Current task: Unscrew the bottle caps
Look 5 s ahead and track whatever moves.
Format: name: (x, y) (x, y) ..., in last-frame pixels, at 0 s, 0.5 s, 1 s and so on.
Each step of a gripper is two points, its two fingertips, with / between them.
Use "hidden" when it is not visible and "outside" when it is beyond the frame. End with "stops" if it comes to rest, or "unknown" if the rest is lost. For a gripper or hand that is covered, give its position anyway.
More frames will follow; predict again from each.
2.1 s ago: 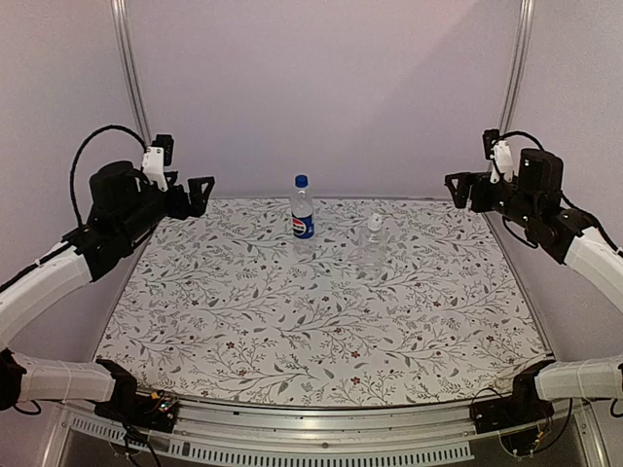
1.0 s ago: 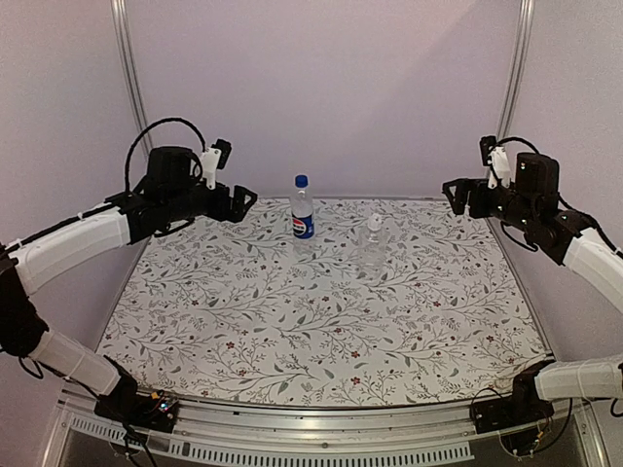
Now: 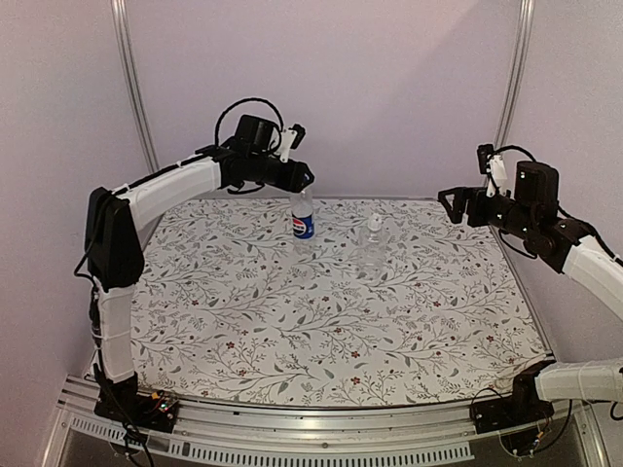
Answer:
Pepsi bottle with blue cap: (303, 217) (303, 217) (300, 215) (302, 218) (316, 225) (332, 234) (337, 246) (339, 252) (339, 246) (339, 244) (338, 251)
robot's left gripper: (295, 175)/(313, 181) (298, 185)/(310, 189) (299, 183)/(308, 186) (281, 163)/(290, 166) (308, 183)/(314, 190) (320, 185)/(324, 193) (326, 197)/(330, 205) (326, 200)/(329, 208) (324, 195)/(326, 203) (321, 185)/(328, 204) (320, 173)/(320, 197)
robot's right gripper: (439, 195)/(471, 193) (440, 196)/(471, 194) (438, 197)/(470, 195) (426, 195)/(455, 189) (356, 237)/(371, 209) (326, 260)/(333, 223) (324, 265)/(330, 231) (326, 265)/(332, 233) (326, 260)/(330, 238) (328, 253)/(330, 235) (327, 264)/(326, 247)

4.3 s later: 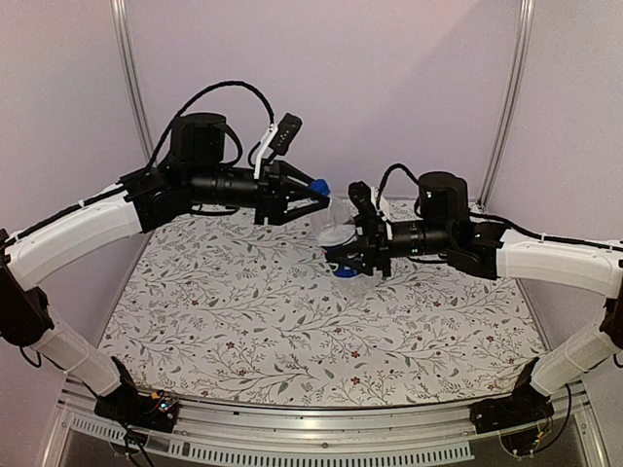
Pepsi bottle with blue cap: (339, 242) (338, 249) (338, 256) (338, 261) (337, 259) (337, 246) (337, 241) (338, 249) (339, 256) stops
robot's left gripper: (323, 190)/(327, 202) (316, 171)/(320, 195) (333, 183)/(327, 199) (332, 192)/(327, 203) (332, 194)/(328, 202) (325, 175)/(330, 179) (319, 173)/(329, 174) (307, 155)/(320, 173) (326, 180)/(315, 207) (329, 190)/(318, 207) (327, 193)/(320, 203)
robot's right gripper: (327, 255)/(330, 236) (327, 260)/(328, 242) (328, 273)/(325, 255) (329, 274)/(325, 256) (328, 273)/(325, 256) (325, 250)/(328, 235) (327, 246)/(333, 231) (328, 266)/(327, 249) (332, 273)/(325, 256) stops

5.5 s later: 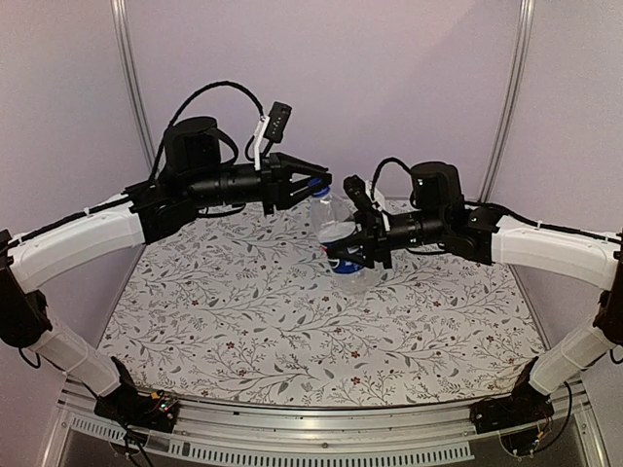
Pepsi bottle with blue cap: (338, 240) (338, 242) (341, 250) (342, 258) (342, 256) (341, 243) (341, 235) (341, 244) (342, 254) (342, 255) (338, 247)
robot's left gripper: (326, 175)/(330, 180) (312, 167)/(332, 173) (312, 158)/(313, 182) (332, 185)/(322, 204) (329, 191)/(323, 200) (326, 172)/(331, 177) (319, 172)/(329, 175) (308, 151)/(329, 167) (331, 179)/(327, 203) (331, 187)/(326, 200) (326, 181)/(326, 189)
robot's right gripper: (327, 251)/(329, 236) (328, 246)/(332, 231) (330, 267)/(327, 250) (335, 276)/(327, 259) (334, 276)/(326, 260) (328, 245)/(332, 230) (331, 246)/(336, 231) (330, 261)/(329, 245) (333, 272)/(326, 256) (335, 274)/(326, 258) (328, 264)/(325, 248)

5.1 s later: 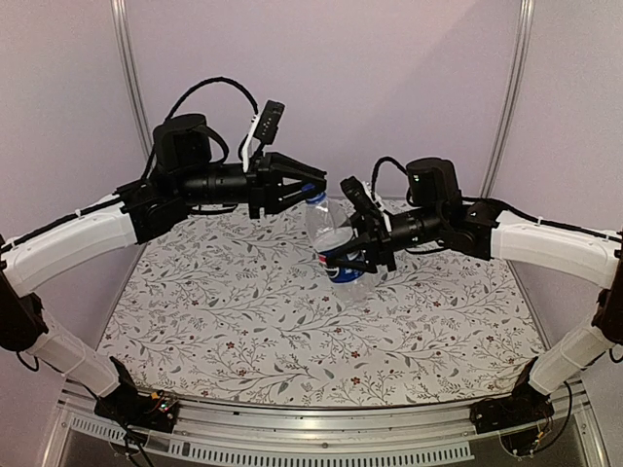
robot's left gripper: (323, 178)/(325, 185) (308, 170)/(317, 171) (298, 152)/(318, 161) (317, 166)/(308, 195) (330, 192)/(321, 209) (328, 191)/(322, 203) (323, 177)/(325, 184) (309, 171)/(323, 173) (302, 149)/(319, 162) (318, 169)/(309, 195) (329, 191)/(319, 206)
robot's right gripper: (327, 259)/(326, 243) (327, 245)/(331, 230) (327, 250)/(329, 235) (334, 268)/(327, 253) (337, 273)/(328, 257) (337, 273)/(328, 258) (330, 255)/(328, 240) (329, 243)/(333, 229) (329, 253)/(329, 238) (334, 268)/(328, 253) (334, 271)/(327, 256)

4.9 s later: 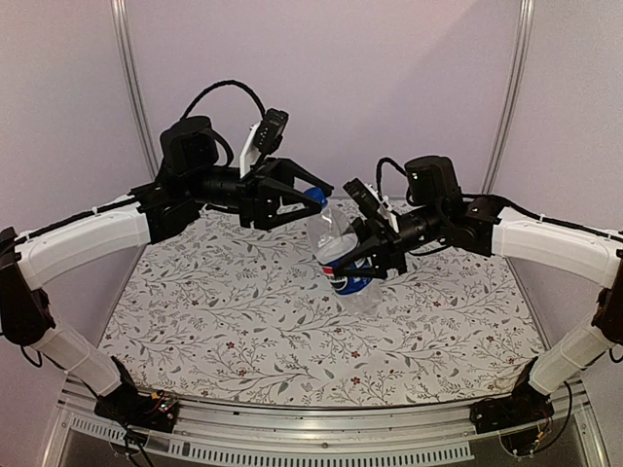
Pepsi bottle with blue cap: (342, 254) (342, 255) (339, 245) (338, 237) (340, 243) (342, 253) (343, 256) (344, 256) (340, 244) (339, 234) (339, 241)
robot's left gripper: (329, 191)/(320, 206) (327, 190)/(320, 201) (321, 183)/(320, 189) (309, 175)/(317, 176) (300, 157)/(318, 170) (319, 177)/(309, 202) (326, 192)/(314, 210) (322, 188)/(314, 200) (319, 179)/(317, 187) (311, 170)/(318, 172) (304, 160)/(325, 170)
robot's right gripper: (334, 270)/(327, 256) (334, 271)/(327, 256) (329, 261)/(327, 247) (327, 248)/(330, 235) (329, 256)/(329, 243) (334, 269)/(328, 255) (336, 273)/(328, 258) (337, 273)/(328, 259) (330, 261)/(327, 247) (329, 246)/(332, 233) (329, 252)/(329, 238)

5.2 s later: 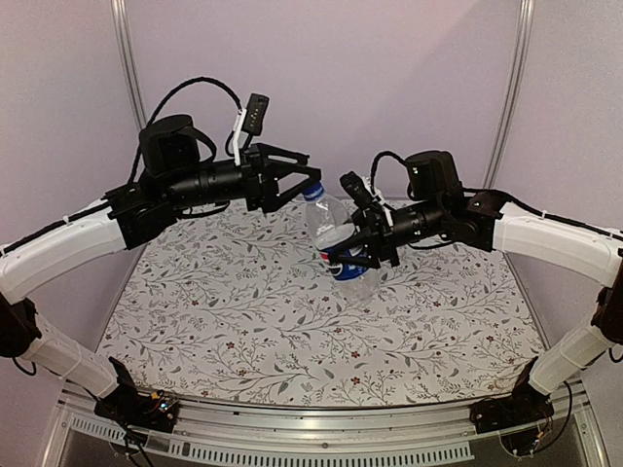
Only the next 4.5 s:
Pepsi bottle with blue cap: (340, 243) (342, 247) (344, 252) (344, 253) (338, 239) (336, 233) (337, 237) (339, 246) (341, 257) (342, 258)
robot's left gripper: (306, 160)/(319, 174) (322, 179)/(309, 204) (328, 184)/(317, 202) (326, 187)/(320, 198) (317, 173)/(320, 179) (307, 167)/(316, 170) (304, 157)/(323, 166) (304, 152)/(309, 171) (328, 183)/(315, 205) (328, 190)/(317, 204)
robot's right gripper: (330, 257)/(328, 243) (337, 269)/(329, 255) (338, 271)/(329, 257) (338, 271)/(329, 257) (328, 252)/(327, 238) (326, 242)/(328, 229) (327, 250)/(328, 236) (331, 264)/(327, 250) (336, 274)/(327, 261) (336, 276)/(327, 263)

